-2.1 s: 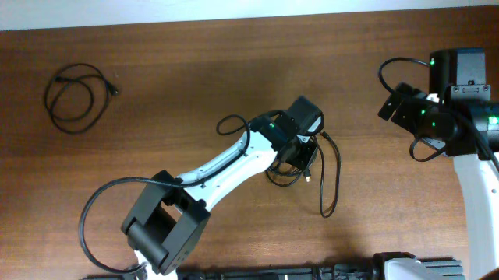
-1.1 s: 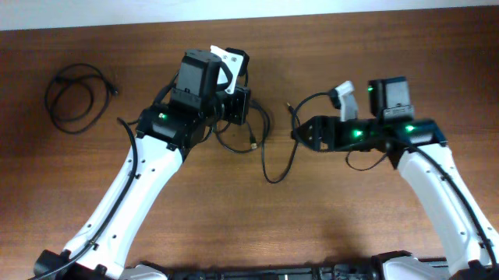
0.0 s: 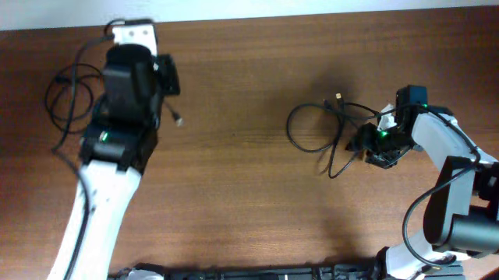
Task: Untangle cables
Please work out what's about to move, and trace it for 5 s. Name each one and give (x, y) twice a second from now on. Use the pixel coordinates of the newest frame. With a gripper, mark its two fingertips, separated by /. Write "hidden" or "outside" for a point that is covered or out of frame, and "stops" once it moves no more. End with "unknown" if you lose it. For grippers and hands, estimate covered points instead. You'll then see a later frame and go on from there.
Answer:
short black cable: (154, 96) (177, 77) (178, 76) stops
long black cable: (323, 133) (323, 133) (314, 136) (305, 138) (300, 141) (300, 143) hidden hidden (107, 171) (105, 171) (97, 174)
robot's left gripper: (152, 56)/(152, 56) (179, 51)/(179, 51) (154, 44)/(195, 42) (222, 82)/(255, 89) (304, 141)/(333, 157) (310, 151)/(310, 151) (193, 107)/(193, 107) (55, 175)/(55, 175) (100, 183)/(107, 147) (90, 120)/(123, 95) (170, 130)/(170, 130)
robot's right gripper: (347, 148)/(363, 158) (345, 146)/(364, 157) (335, 147)/(335, 147) (318, 128)/(355, 133) (407, 120)/(449, 144) (407, 121)/(448, 145) (406, 123)/(447, 147) stops

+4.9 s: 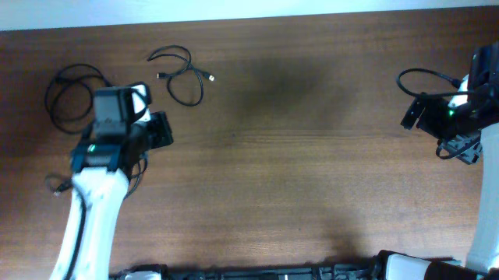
long black cable: (101, 172) (79, 181) (64, 190) stops
robot's left gripper: (162, 125)/(162, 125) (135, 162)/(135, 162) (126, 130)/(126, 130) (122, 130)/(122, 130) (124, 182)/(171, 186) (141, 266)/(190, 278) (139, 264)/outside (126, 172)/(177, 183) (133, 159)/(180, 168) (139, 161)/(182, 166) (137, 164)/(180, 167)

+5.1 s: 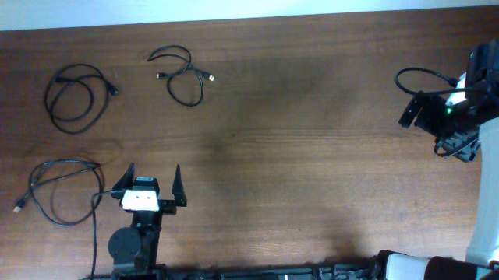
robot's right gripper: (402, 122)/(443, 145) (402, 122)/(443, 145) (402, 122)/(443, 145) (404, 122)/(445, 146) (377, 157)/(427, 163) (460, 177)/outside (391, 144)/(438, 144) (377, 144)/(419, 141) (384, 145)/(427, 138) (374, 144)/(413, 140) (359, 152)/(394, 155)

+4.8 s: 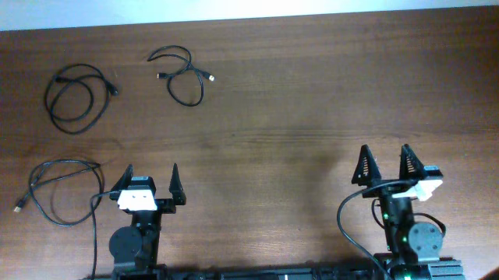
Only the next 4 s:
robot's right gripper: (365, 146)/(402, 146) (359, 153)/(395, 154) (356, 154)/(393, 154) (359, 154)/(400, 153) stops

